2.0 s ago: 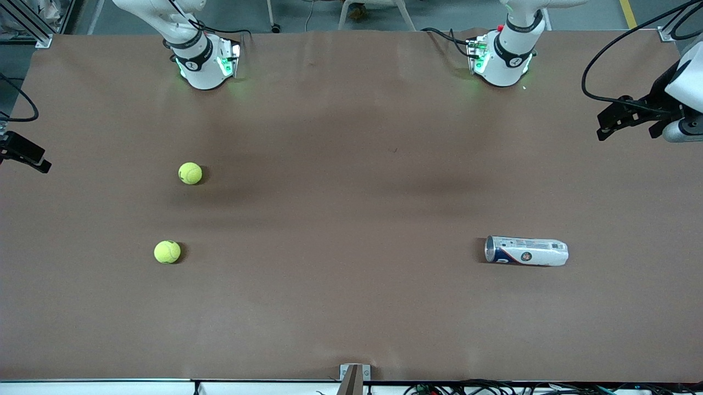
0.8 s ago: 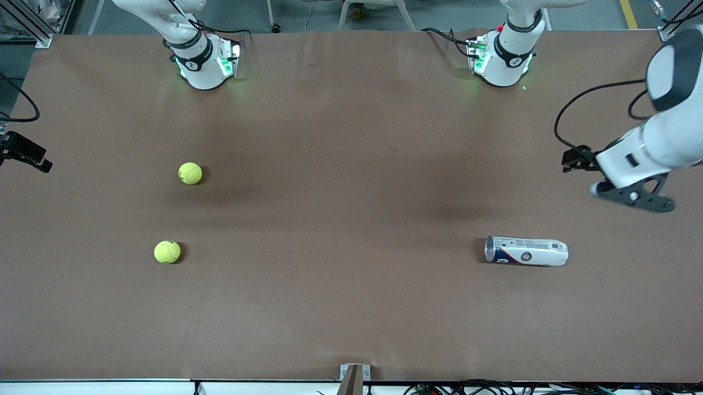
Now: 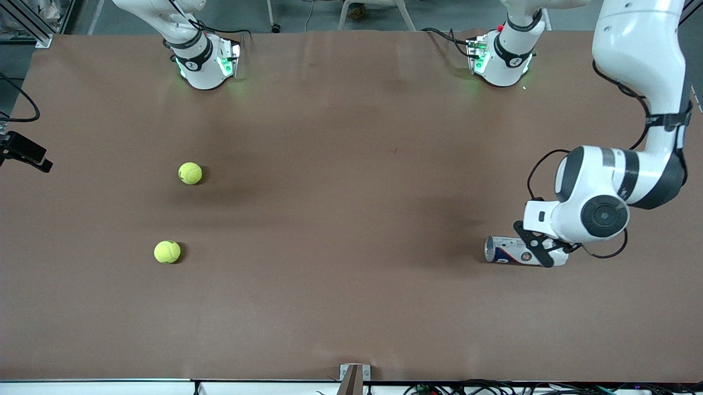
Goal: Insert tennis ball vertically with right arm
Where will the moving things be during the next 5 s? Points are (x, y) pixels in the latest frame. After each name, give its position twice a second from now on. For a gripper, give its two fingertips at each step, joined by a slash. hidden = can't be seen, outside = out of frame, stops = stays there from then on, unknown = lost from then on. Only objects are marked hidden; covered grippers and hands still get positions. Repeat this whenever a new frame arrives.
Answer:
white tennis ball can: (526, 251) (526, 251) (526, 251) (526, 251) (526, 251) (526, 251) (527, 250) (520, 249) (483, 240) (431, 232) (365, 223)
robot's left gripper: (533, 213)/(554, 240) (529, 222)/(542, 252) (527, 227)/(536, 257) (529, 230)/(539, 259) (521, 230)/(529, 258) (518, 232)/(526, 259) (520, 236)/(526, 257) (519, 238)/(525, 257) (480, 232)/(486, 251) (425, 223)/(430, 243) (364, 212)/(367, 234)
robot's right gripper: (3, 164)/(48, 168) (4, 163)/(49, 168) (8, 164)/(53, 168) (20, 169)/(65, 172) (22, 172)/(66, 176) (24, 173)/(68, 176) (22, 173)/(67, 176) (26, 168)/(70, 171) (31, 171)/(74, 174) (38, 175)/(80, 179) (40, 176)/(82, 179)

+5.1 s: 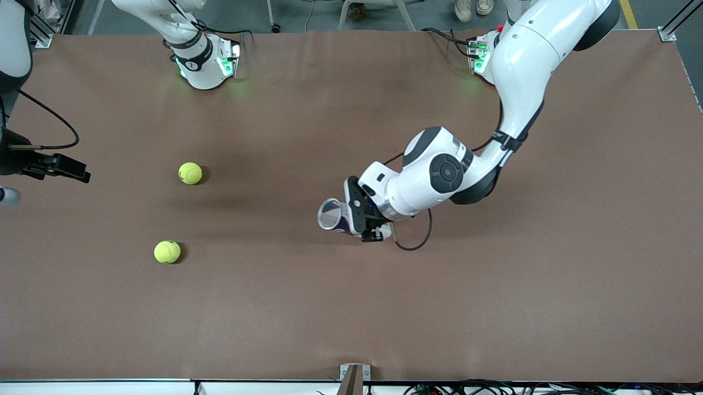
white tennis ball can: (350, 222) (324, 217) (320, 220) (325, 224) (329, 227) (330, 225) (332, 225) (333, 224) (337, 223) stops
yellow tennis ball: (190, 173) (190, 173) (190, 173) (190, 173) (190, 173) (190, 173) (190, 173) (189, 174) (187, 178) (177, 190) (208, 203)
robot's left gripper: (352, 210)/(355, 233) (319, 208)/(326, 230) (315, 214)/(324, 234) (319, 216)/(330, 235) (322, 220)/(334, 237) (325, 220)/(336, 237) (326, 218)/(339, 237) (328, 217)/(341, 237) stops
robot's right gripper: (46, 176)/(87, 178) (97, 179)/(134, 180) (131, 186)/(163, 187) (154, 178)/(182, 179) (169, 173)/(196, 174) (171, 174)/(198, 175) (174, 170)/(200, 171) (180, 171)/(202, 172) (182, 173)/(200, 174) (156, 188)/(177, 188) (208, 202)/(227, 200)

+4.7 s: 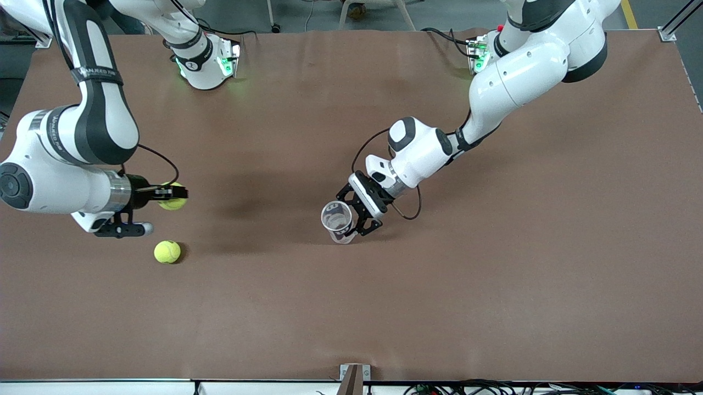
yellow tennis ball: (172, 196) (228, 206) (277, 212) (310, 213) (327, 212) (333, 213) (337, 214) (337, 217) stops
robot's right gripper: (163, 194)/(184, 193) (226, 209)/(244, 208) (277, 210)/(297, 213) (303, 211)/(322, 218) (326, 206)/(345, 213) (328, 205)/(347, 212) (321, 204)/(348, 214) (288, 212)/(315, 225) (180, 223)/(212, 231) (143, 227)/(174, 229) (147, 228)/(176, 227)

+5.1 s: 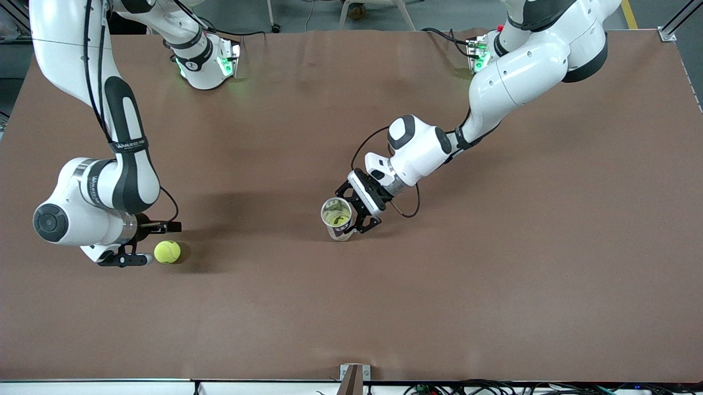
yellow tennis ball: (167, 251) (167, 251) (167, 251) (164, 252) (163, 253) (169, 249) (192, 241) (257, 227) (315, 215) (333, 215) (338, 214)
robot's right gripper: (149, 228)/(178, 228) (146, 240)/(176, 239) (144, 249)/(173, 249) (146, 250)/(175, 250) (151, 251)/(175, 251) (156, 251)/(176, 250) (174, 242)/(194, 240) (256, 226)/(272, 222) (308, 213)/(326, 211) (328, 213)/(347, 212) (329, 212)/(348, 211)

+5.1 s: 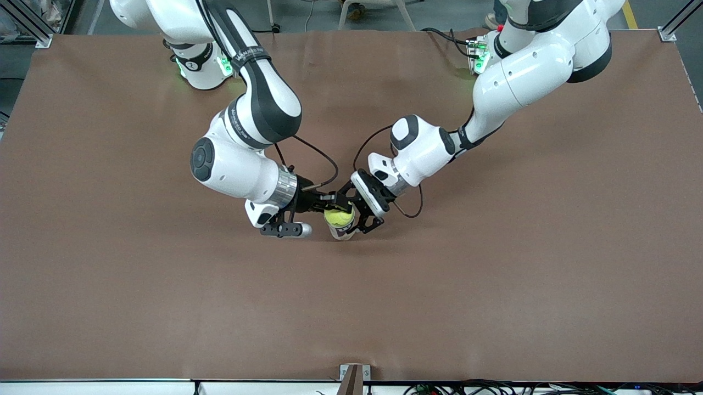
robot's left gripper: (333, 212)/(347, 233) (333, 211)/(347, 232) (333, 211)/(346, 232) (334, 212)/(348, 233) (334, 211)/(348, 233) (335, 206)/(352, 232) (346, 200)/(362, 225) (381, 212)/(398, 237) (447, 241)/(466, 264) (495, 257)/(523, 278) (546, 230)/(583, 240)
robot's right gripper: (331, 210)/(350, 209) (329, 209)/(349, 207) (323, 207)/(352, 206) (321, 209)/(350, 208) (251, 212)/(285, 212) (133, 197)/(172, 204) (45, 191)/(89, 194) (0, 182)/(47, 184) outside/(27, 170) outside/(32, 170) outside/(37, 166)

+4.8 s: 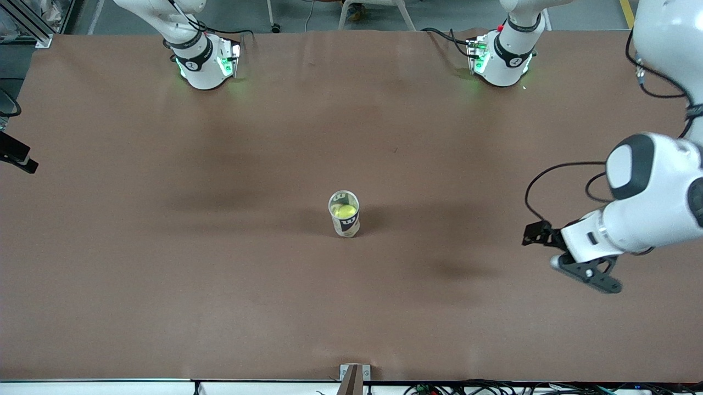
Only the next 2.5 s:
robot's left gripper: (525, 242)/(559, 259) (563, 210)/(605, 213) (597, 171)/(646, 170) (605, 135)/(655, 132) (596, 138)/(645, 137) (585, 148)/(633, 147)
robot's right gripper: outside/(34, 169) outside/(42, 154) (7, 152)/(51, 155) (6, 149)/(51, 153) stops

